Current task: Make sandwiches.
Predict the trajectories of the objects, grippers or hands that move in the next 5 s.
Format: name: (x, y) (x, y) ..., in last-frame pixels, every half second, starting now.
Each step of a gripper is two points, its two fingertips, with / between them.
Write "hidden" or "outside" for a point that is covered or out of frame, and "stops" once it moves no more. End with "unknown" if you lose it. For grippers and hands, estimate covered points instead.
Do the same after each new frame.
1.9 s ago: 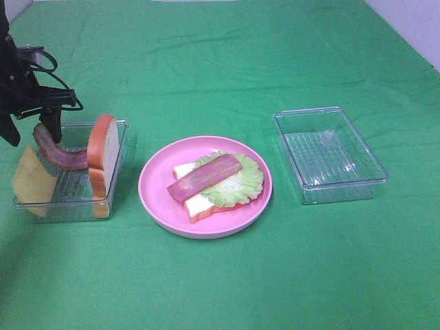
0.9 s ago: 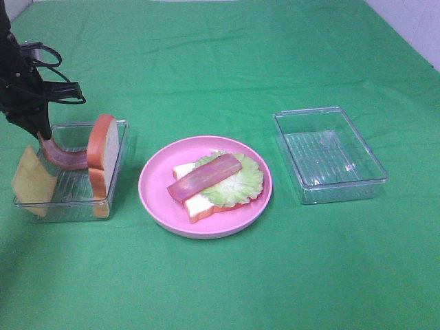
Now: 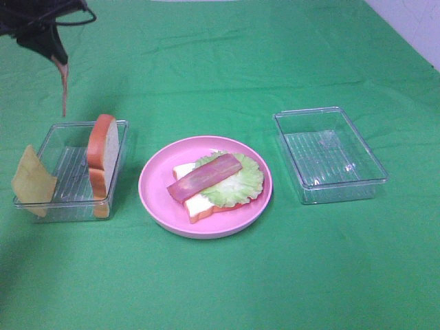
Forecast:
bacon strip: (63, 82) (186, 50) (222, 91) (237, 151) (219, 166) (203, 175) (196, 172) (193, 175) stops
black robot gripper: (61, 65)/(65, 63) (183, 27)/(187, 25) (220, 68)/(225, 67) (237, 130)/(242, 129) (209, 146)/(213, 146) (186, 155)/(190, 155) (177, 149)/(206, 159) (164, 108)/(217, 125) (103, 50)/(168, 62) (23, 60)/(72, 62) (0, 136)/(18, 135)

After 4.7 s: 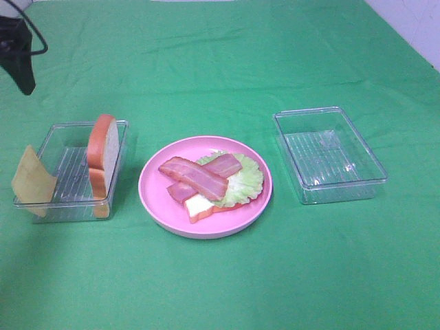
yellow cheese slice: (34, 181) (34, 181) (34, 181) (34, 181) (34, 181) (32, 181) (34, 181) (34, 181) (31, 166) (28, 148) (38, 88)
black robot gripper: (0, 96)/(28, 95) (0, 166)/(11, 165) (0, 164)/(31, 160) (0, 175)/(41, 172) (0, 176)/(39, 172) (2, 172)/(23, 169) (12, 166)/(30, 162) (23, 182)/(29, 180) (21, 167)/(26, 166) (18, 150)/(23, 149) (29, 90)/(34, 89)

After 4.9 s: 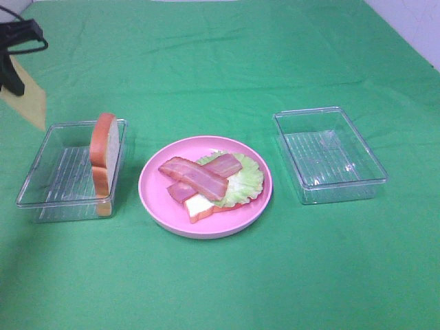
yellow cheese slice: (24, 93) (127, 51) (223, 102) (234, 159) (219, 175) (211, 182) stops
black robot gripper: (16, 96)/(21, 95) (118, 51)/(123, 50) (214, 104)/(219, 102) (226, 159)/(231, 158) (209, 174)/(213, 174) (188, 158)/(235, 156) (158, 79)/(220, 82) (115, 37)/(184, 44) (71, 63)/(141, 69) (72, 97)/(142, 101) (74, 132)/(143, 133)

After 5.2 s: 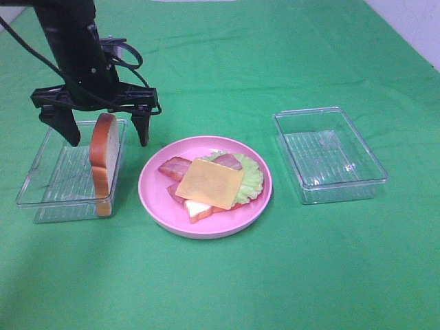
white bread slice: (104, 162) (103, 162) (85, 151) (133, 103) (185, 87) (223, 142) (210, 161) (200, 175) stops
black robot gripper: (75, 146)/(144, 146) (91, 152)/(125, 153) (74, 140)/(96, 144) (119, 94)/(141, 92) (170, 79)/(191, 73) (205, 129)/(230, 124) (179, 136)/(222, 134) (152, 125)/(212, 126) (60, 60)/(120, 63) outside outside

